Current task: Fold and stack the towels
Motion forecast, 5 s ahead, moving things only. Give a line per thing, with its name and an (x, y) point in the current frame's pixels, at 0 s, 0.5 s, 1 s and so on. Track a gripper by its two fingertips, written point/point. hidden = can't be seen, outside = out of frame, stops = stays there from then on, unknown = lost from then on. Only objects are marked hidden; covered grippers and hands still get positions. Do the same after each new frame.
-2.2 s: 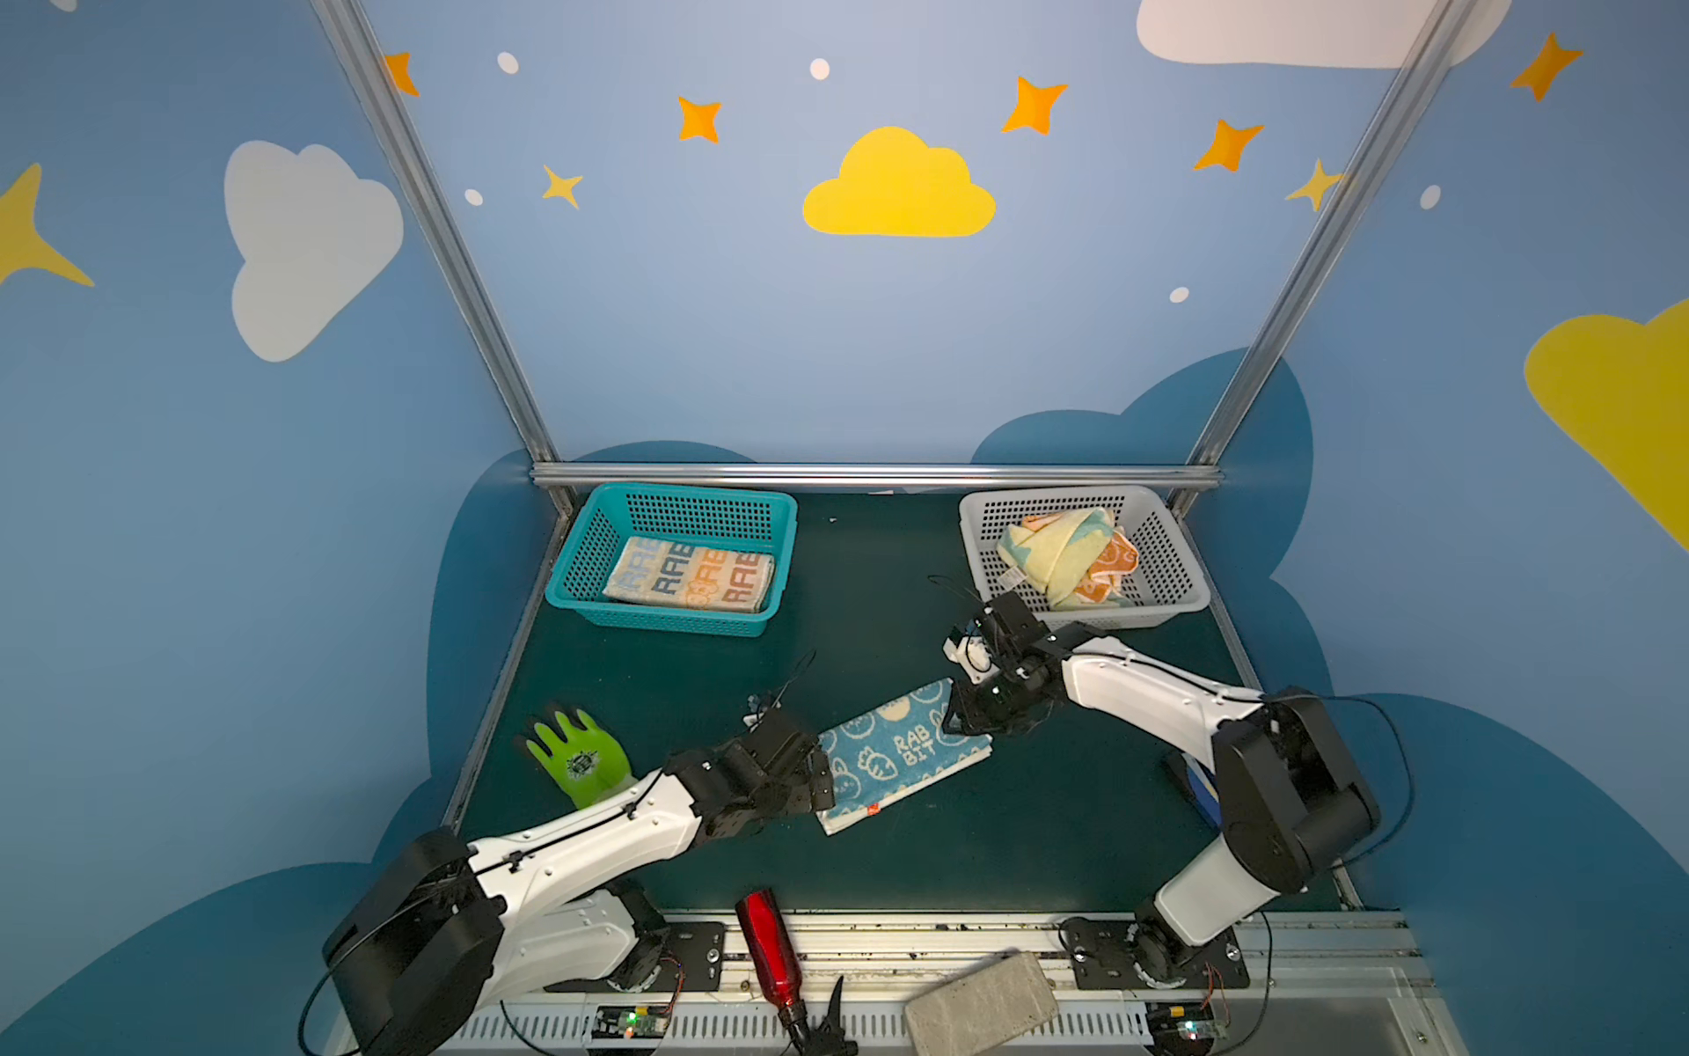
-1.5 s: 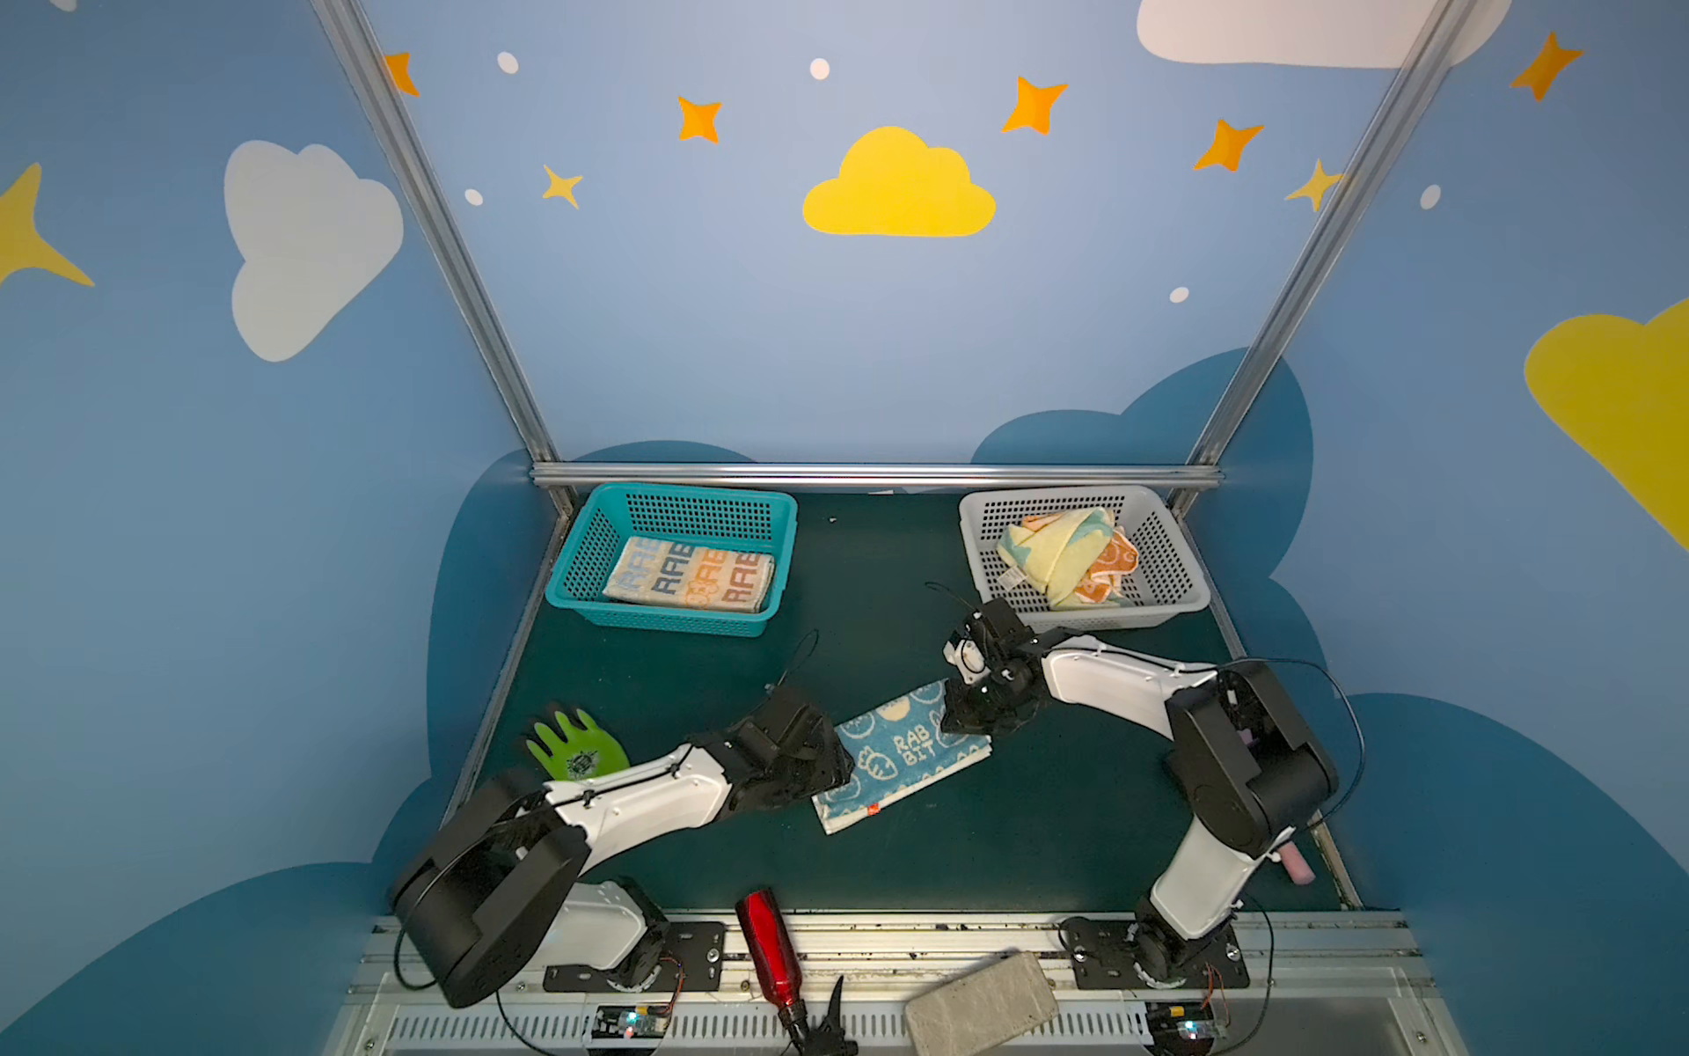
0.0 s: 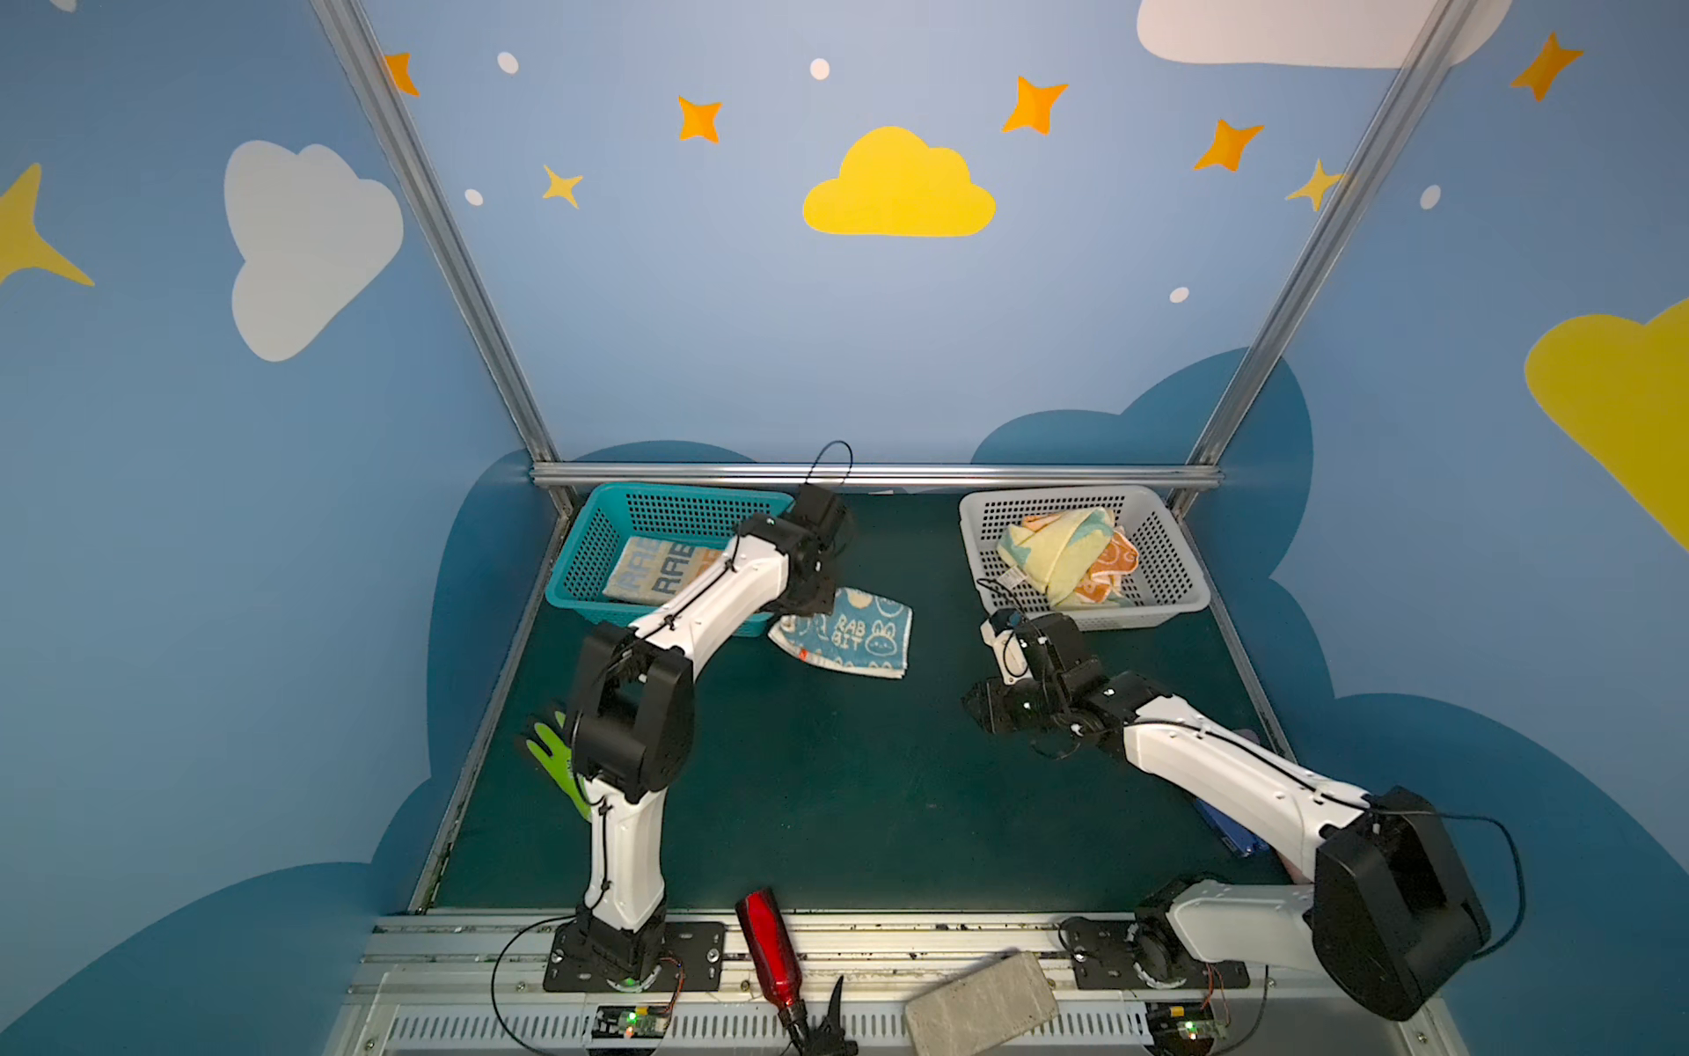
blue rabbit-print towel: (844, 631) (784, 559) (732, 555) (700, 565) (686, 573) stops
robot's left gripper: (805, 601)/(806, 601) (741, 524)/(741, 524) (676, 541)/(677, 541) (652, 542)/(655, 543) (599, 512)/(651, 539) (629, 493)/(695, 504) (770, 583)/(831, 598) (825, 627)/(881, 645) (839, 624)/(895, 642) stops
robot's right gripper: (963, 702)/(986, 698) (966, 714)/(989, 708) (962, 716)/(985, 710) (941, 704)/(964, 697) (925, 704)/(951, 694) (939, 667)/(992, 652) (1018, 600)/(1073, 603) (1053, 556)/(1092, 571) (1054, 536)/(1080, 547) (1043, 539)/(1043, 539) (1047, 489)/(1047, 489)

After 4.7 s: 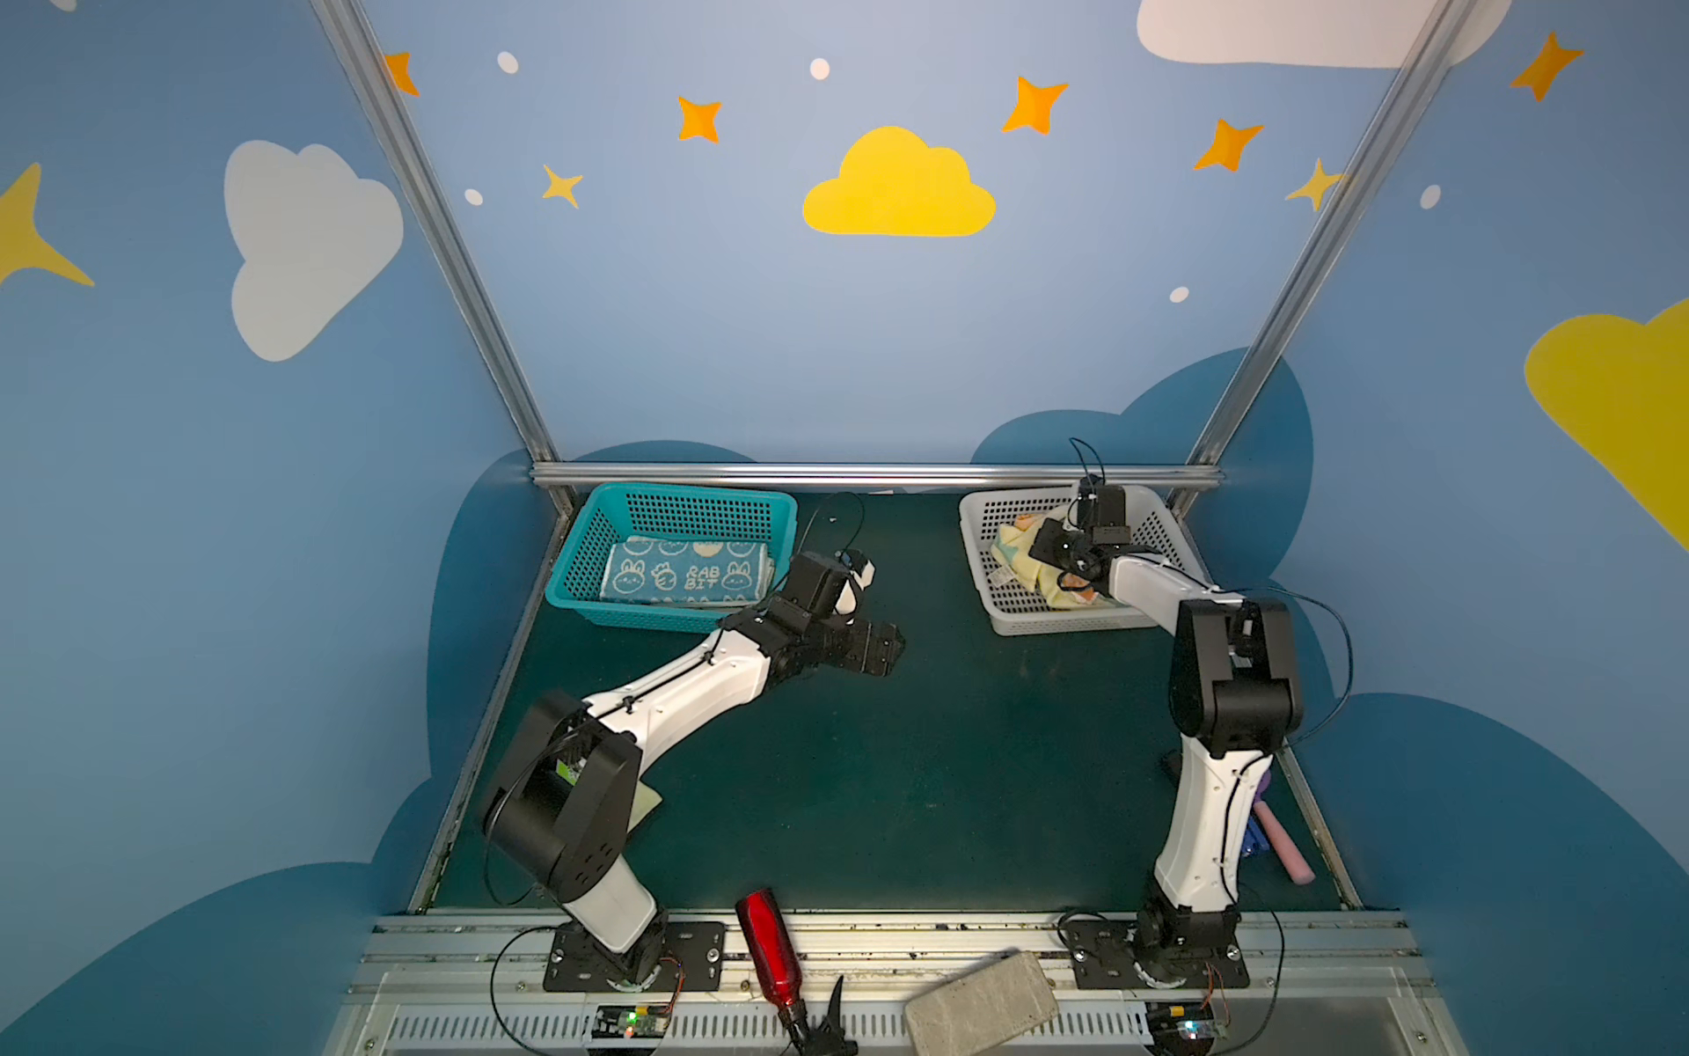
yellow and teal towel: (1050, 557) (1034, 517) (971, 568) (909, 663) (918, 694) (929, 723) stops
robot's left gripper: (850, 626)/(904, 645) (845, 633)/(899, 653) (818, 620)/(875, 644) (769, 625)/(832, 649) (784, 654)/(838, 690) (803, 671)/(850, 716) (796, 660)/(845, 701) (771, 661)/(825, 693) (771, 661)/(825, 693) (772, 661)/(826, 694) (801, 665)/(850, 704)
robot's right gripper: (1040, 538)/(1041, 538) (1043, 472)/(1044, 472) (971, 528)/(972, 528) (905, 619)/(906, 619) (970, 672)/(972, 672) (968, 677)/(1004, 666) (956, 751)/(967, 710) (948, 743)/(959, 711) (947, 728)/(956, 706) (953, 721)/(953, 720) (971, 685)/(971, 685)

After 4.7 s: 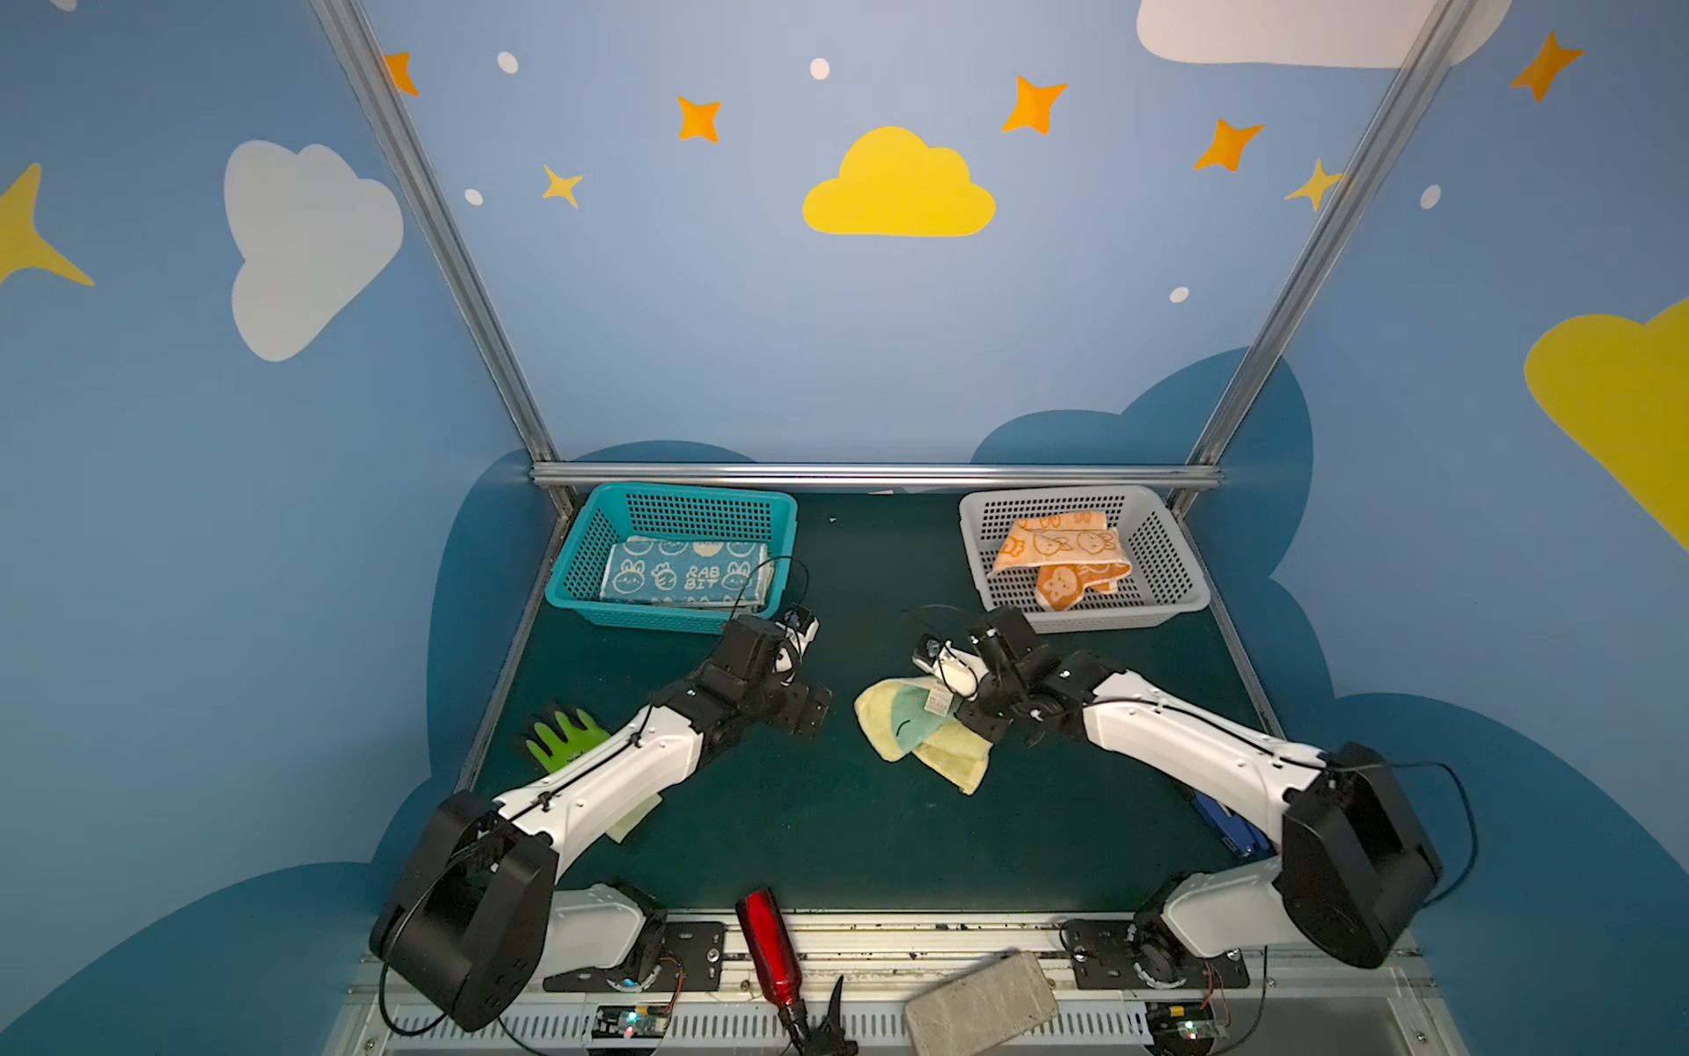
yellow and teal towel: (929, 729) (934, 729) (939, 729) (942, 728) (940, 723) (928, 657) (916, 647) (904, 673) (892, 700) (901, 686) (906, 689)
robot's left gripper: (779, 663)/(831, 698) (834, 672)/(877, 717) (847, 691)/(877, 739) (870, 708)/(881, 725) (868, 694)/(868, 694) (846, 561)/(846, 562) (816, 549)/(816, 550) (826, 590)/(827, 590) (821, 546)/(822, 546) (834, 551)/(835, 551) (842, 557)/(842, 558)
robot's right gripper: (960, 696)/(960, 695) (980, 701)/(980, 700) (988, 690)/(988, 689) (988, 683)/(988, 683) (991, 678)/(991, 678) (993, 591)/(993, 590) (995, 581)/(995, 581) (1017, 610)/(1017, 609) (991, 562)/(991, 561) (970, 549)/(970, 549) (973, 559)/(974, 559)

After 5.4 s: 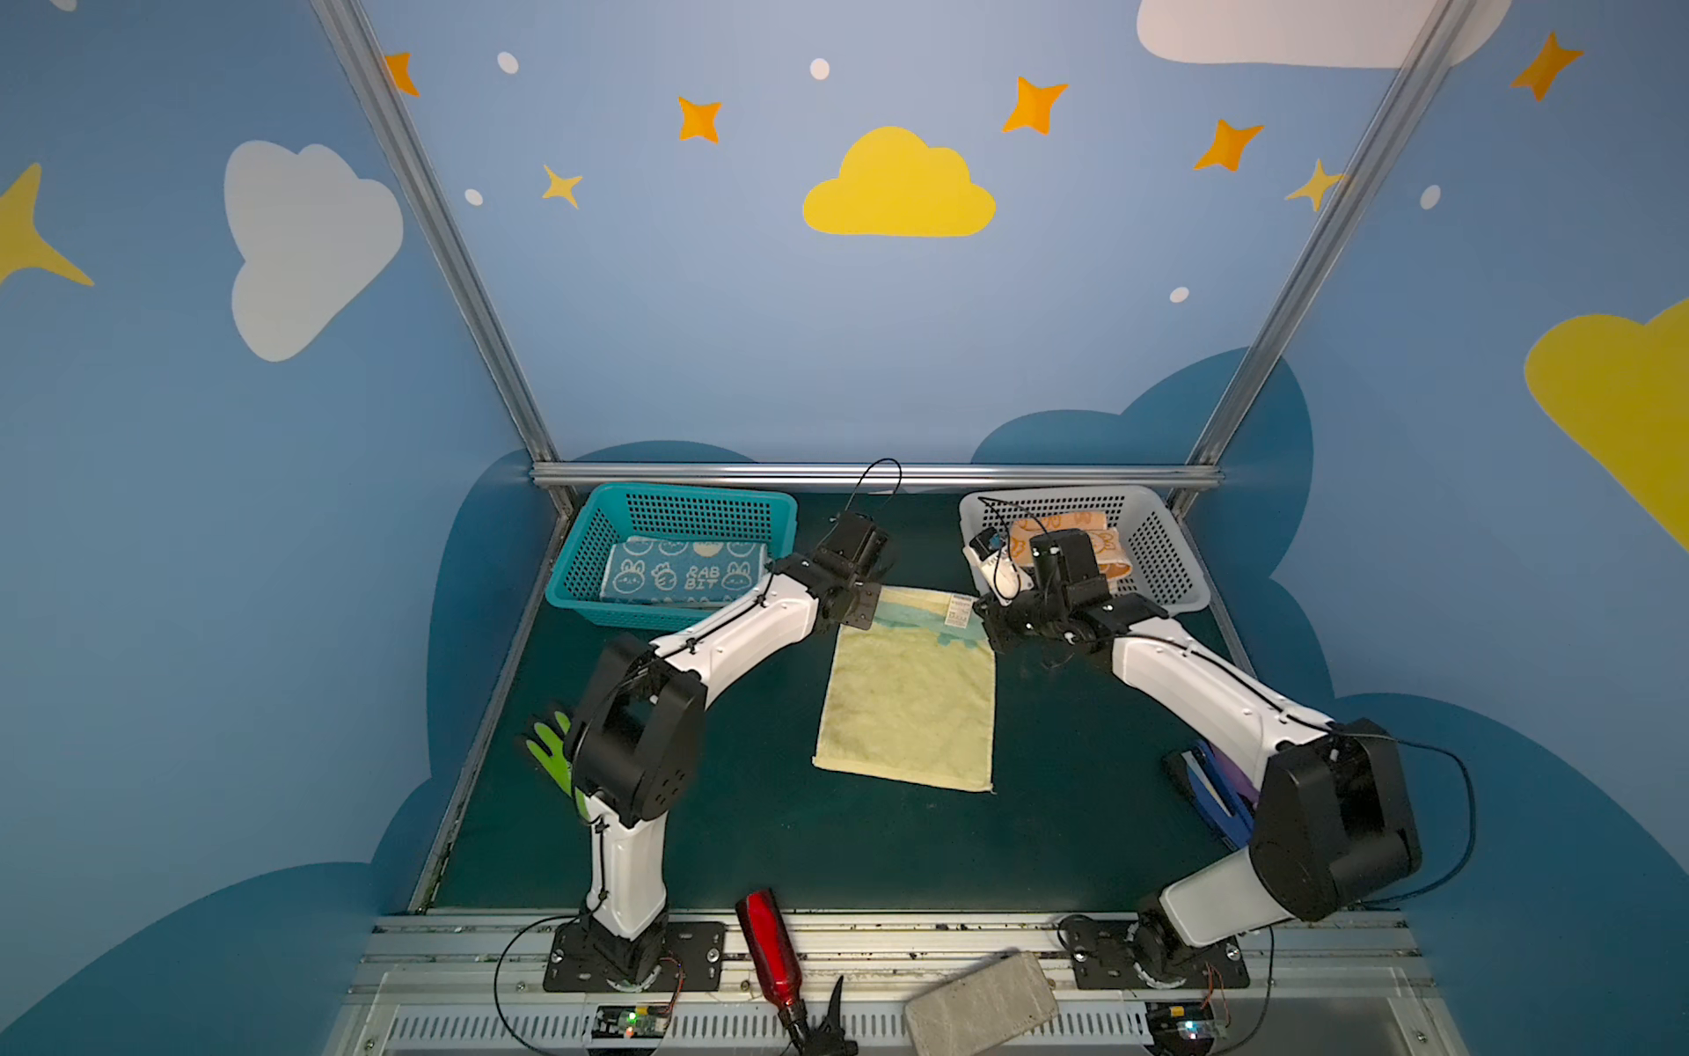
yellow and teal towel: (911, 692) (908, 707) (908, 711) (911, 716) (919, 726) stops
robot's left gripper: (847, 593)/(847, 593) (849, 635)/(849, 635) (846, 669)/(846, 669) (845, 696)/(846, 696) (834, 715)/(843, 720) (799, 708)/(828, 722) (800, 686)/(838, 701) (792, 676)/(834, 690) (779, 671)/(826, 685) (779, 672)/(825, 686) (753, 664)/(808, 671)
robot's right gripper: (978, 605)/(978, 605) (979, 674)/(979, 674) (982, 699)/(982, 699) (980, 737)/(980, 737) (985, 766)/(990, 766) (985, 779)/(1002, 778) (970, 756)/(990, 755) (936, 756)/(954, 754) (916, 803)/(931, 795) (934, 803)/(950, 794) (897, 763)/(915, 756)

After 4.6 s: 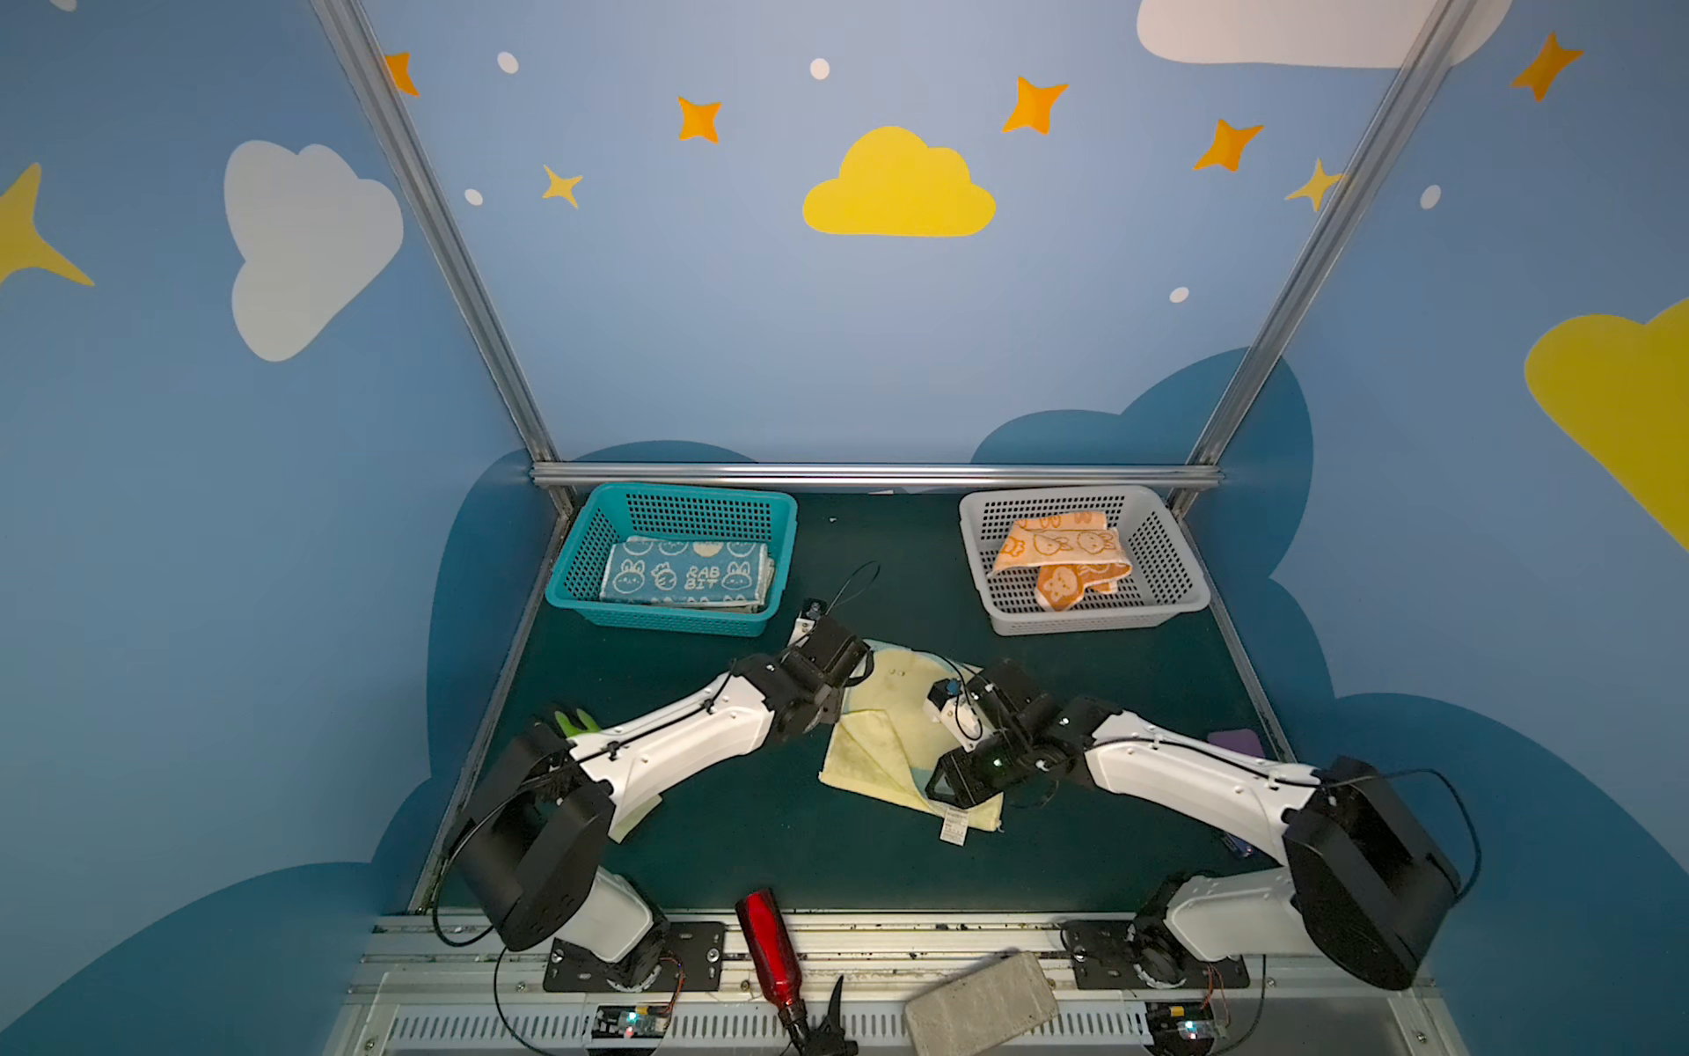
robot's left gripper: (779, 672)/(825, 685) (747, 665)/(804, 671) (743, 665)/(799, 670) (763, 647)/(823, 659) (820, 630)/(866, 644) (839, 639)/(876, 652) (871, 646)/(879, 649) (854, 663)/(854, 663) (807, 681)/(810, 682) (778, 672)/(814, 683) (790, 671)/(828, 681)
robot's right gripper: (929, 794)/(945, 785) (889, 760)/(906, 752) (849, 788)/(862, 775) (870, 762)/(885, 750) (958, 696)/(980, 690) (979, 701)/(1001, 697) (981, 703)/(1003, 700) (963, 702)/(985, 698) (928, 664)/(943, 649) (934, 650)/(942, 633) (937, 651)/(943, 637)

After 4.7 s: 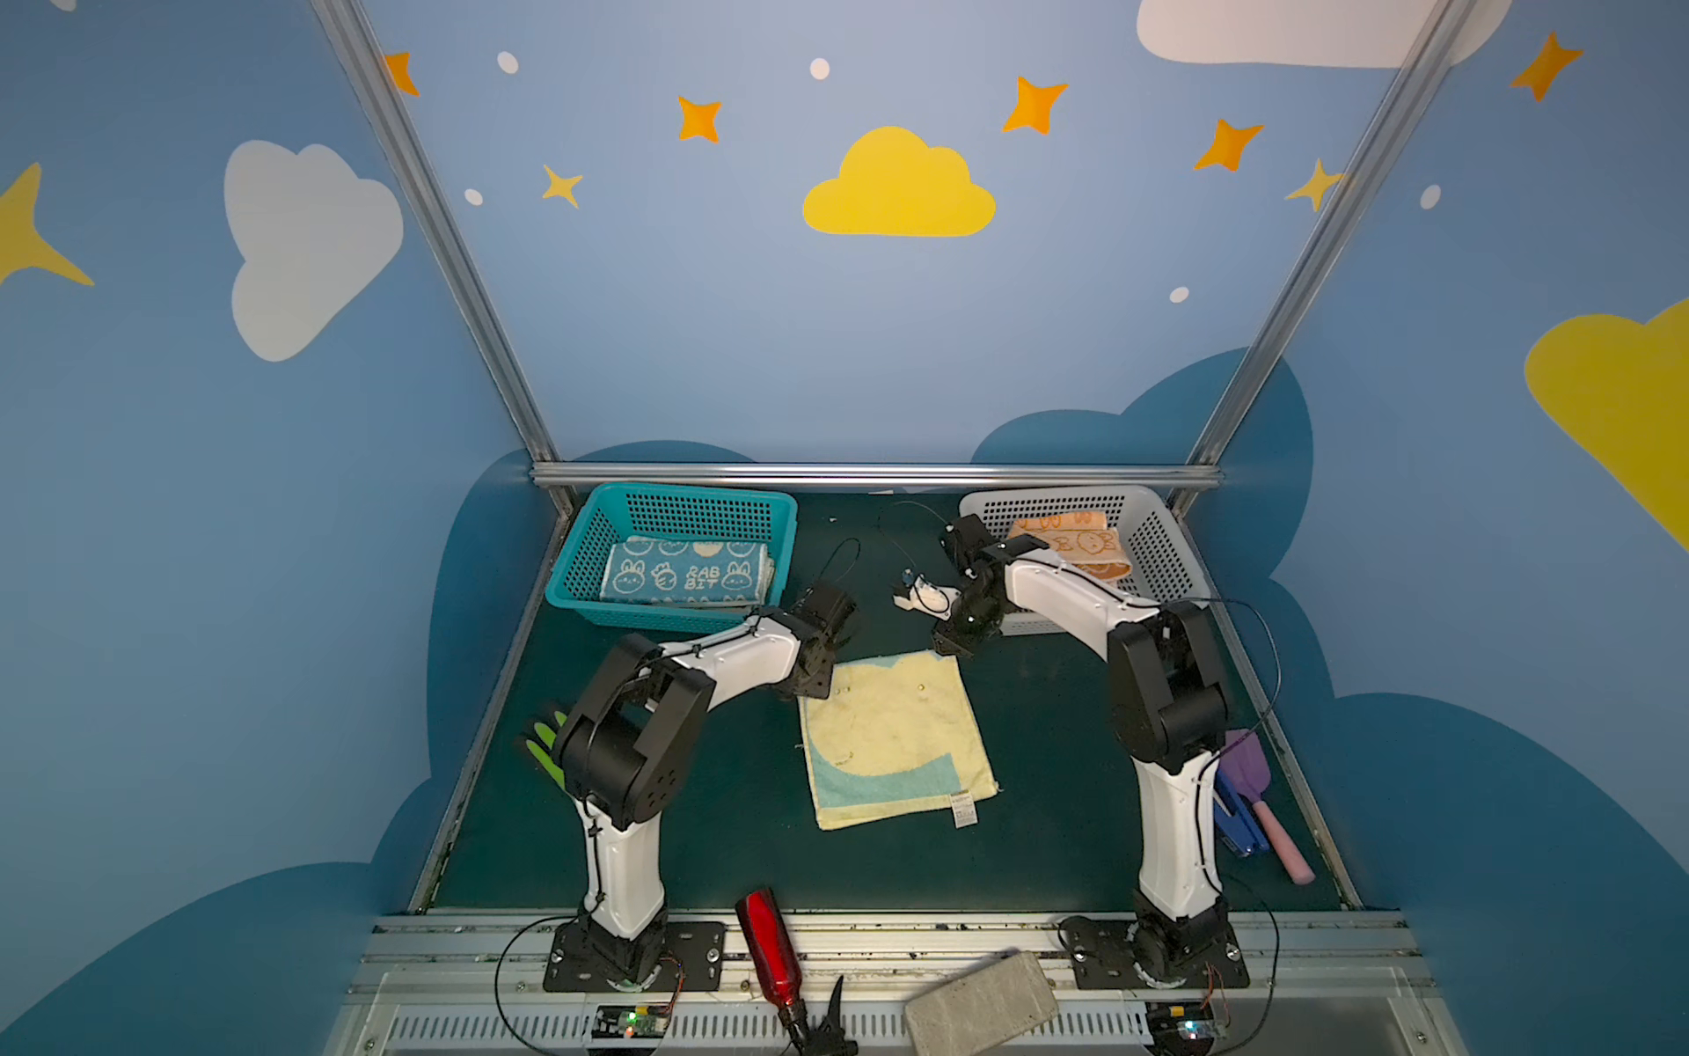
yellow and teal towel: (895, 742) (903, 744) (900, 750) (900, 750) (901, 750) (902, 750) (903, 750) (903, 750) (887, 702) (876, 689) (879, 710)
robot's left gripper: (778, 672)/(816, 682) (790, 672)/(828, 681) (776, 683)/(814, 690) (774, 683)/(812, 691) (773, 684)/(811, 692) (779, 686)/(822, 694) (808, 685)/(816, 686) (810, 685)/(811, 685) (798, 640)/(798, 640) (794, 630)/(794, 630) (809, 674)/(809, 674)
robot's right gripper: (937, 653)/(945, 637) (938, 653)/(944, 639) (922, 665)/(927, 648) (925, 653)/(929, 636) (939, 664)/(944, 648) (942, 661)/(942, 660) (940, 662)/(940, 661) (940, 661)/(940, 661) (933, 615)/(934, 615) (938, 612)/(938, 611) (955, 658)/(955, 658)

